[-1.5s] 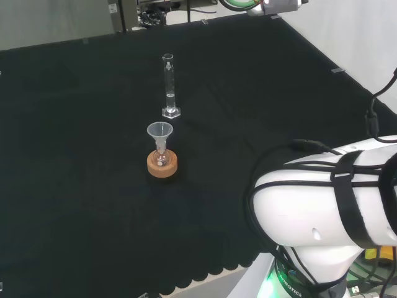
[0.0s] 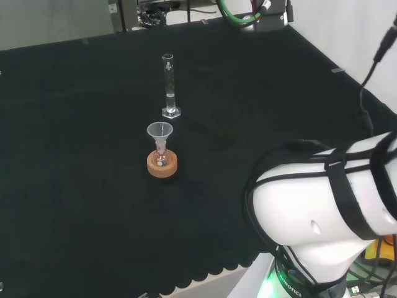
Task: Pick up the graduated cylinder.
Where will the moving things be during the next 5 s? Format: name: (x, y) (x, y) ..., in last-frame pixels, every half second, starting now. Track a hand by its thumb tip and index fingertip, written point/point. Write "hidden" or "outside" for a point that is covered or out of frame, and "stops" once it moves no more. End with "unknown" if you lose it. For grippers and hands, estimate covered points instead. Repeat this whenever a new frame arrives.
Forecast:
white and black robot hand: outside outside outside (200, 42)/(207, 16) (195, 54)/(202, 28) (190, 66)/(196, 41) (186, 76)/(187, 49) (179, 83)/(176, 56) (171, 87)/(166, 60) (165, 89)/(161, 62) (162, 92)/(158, 66)

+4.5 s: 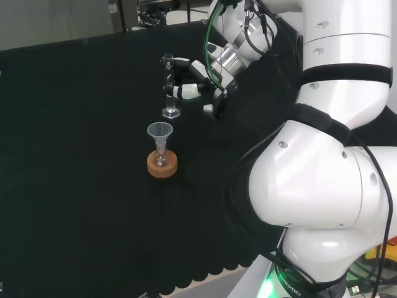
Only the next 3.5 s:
clear glass graduated cylinder: (169, 87) (169, 87) (169, 87) (169, 87) (169, 87) (171, 86) (174, 81) (176, 77)
white and black robot hand: (165, 89)/(161, 62) (162, 92)/(158, 66) (161, 90)/(157, 69) (161, 89)/(156, 73) (162, 88)/(158, 75) (163, 85)/(161, 78) (165, 81)/(164, 72) (166, 77)/(165, 68)

